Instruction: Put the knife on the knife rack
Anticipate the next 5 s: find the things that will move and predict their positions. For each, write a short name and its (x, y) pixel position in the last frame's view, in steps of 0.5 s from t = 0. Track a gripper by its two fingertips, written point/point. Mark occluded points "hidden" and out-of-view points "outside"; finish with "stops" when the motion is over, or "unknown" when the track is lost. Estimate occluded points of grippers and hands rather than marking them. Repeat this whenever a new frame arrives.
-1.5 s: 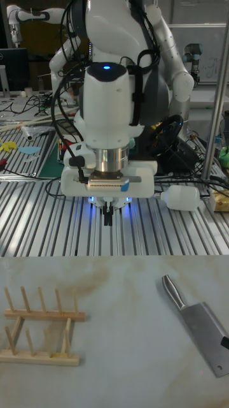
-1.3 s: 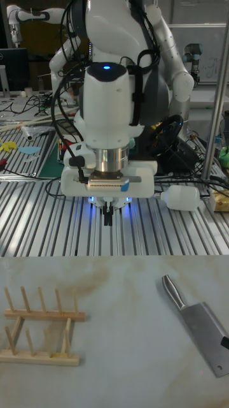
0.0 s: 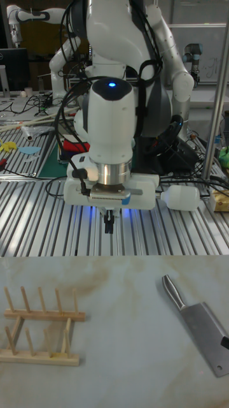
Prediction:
robot gripper with black fingertips: (107, 233)/(111, 233) (107, 235)/(112, 235) (108, 237)/(112, 237) (109, 237)/(113, 237) (109, 236)/(114, 236) (111, 234)/(115, 234) (111, 234)/(115, 234) (111, 235)/(115, 235) (111, 235)/(115, 235) (117, 239)/(122, 239) (124, 244)/(128, 244)

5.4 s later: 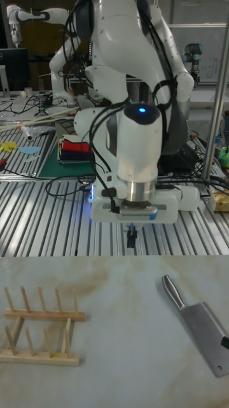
robot gripper with black fingertips: (129, 247)/(133, 247) (132, 251)/(136, 251) (136, 255)/(140, 255) (140, 262)/(144, 262) (148, 274)/(152, 274) (156, 286)/(160, 286) (166, 291)/(170, 291) (172, 294)/(176, 293) (174, 294)/(178, 293) (177, 295)/(181, 294) (181, 296)/(185, 296)

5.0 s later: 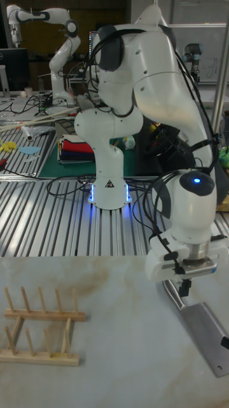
robot gripper with black fingertips: (181, 296)/(185, 296) (183, 297)/(186, 297) (184, 299)/(188, 298) (182, 300)/(186, 300) (181, 301)/(185, 300) (180, 301)/(184, 300) (180, 300)/(184, 300) stops

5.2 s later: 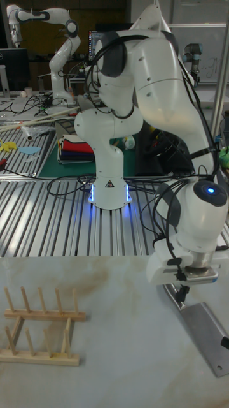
robot gripper with black fingertips: (178, 301)/(182, 301) (175, 302)/(186, 300) (170, 302)/(191, 300) (164, 303)/(197, 299) (163, 304)/(196, 299) (162, 304)/(194, 299) (161, 304)/(194, 299) (161, 303)/(193, 300) (160, 303)/(193, 300) (161, 306)/(194, 302) (161, 308)/(194, 303)

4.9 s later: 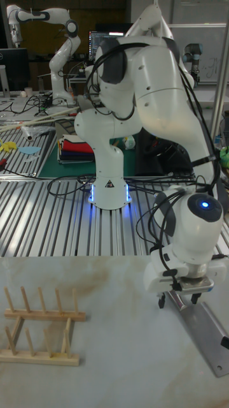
steel cleaver knife: (201, 330) (201, 330) (201, 330) (201, 330) (201, 331) (200, 331) (200, 332) (200, 332) (199, 332) (197, 331) (195, 330)
robot gripper with black fingertips: (161, 308)/(194, 303) (161, 309)/(194, 304) (162, 310)/(194, 304) (164, 310)/(192, 305) (166, 310)/(190, 306) (168, 310)/(188, 306) (170, 310)/(187, 307) (172, 310)/(185, 307) (173, 309)/(183, 307) (172, 306)/(182, 304) (170, 303)/(181, 301)

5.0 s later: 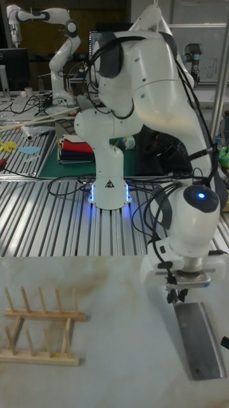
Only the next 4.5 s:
steel cleaver knife: (195, 330) (187, 325) (179, 319) (166, 313) (150, 306) (137, 302) (123, 300) (116, 299) (111, 297) (107, 295)
robot gripper with black fingertips: (170, 303)/(181, 301) (164, 295)/(175, 295) (158, 288)/(169, 289) (147, 280)/(158, 281) (133, 272)/(145, 274) (122, 266)/(134, 268) (110, 263)/(122, 266) (104, 261)/(116, 265) (101, 259)/(113, 263) (99, 256)/(110, 262)

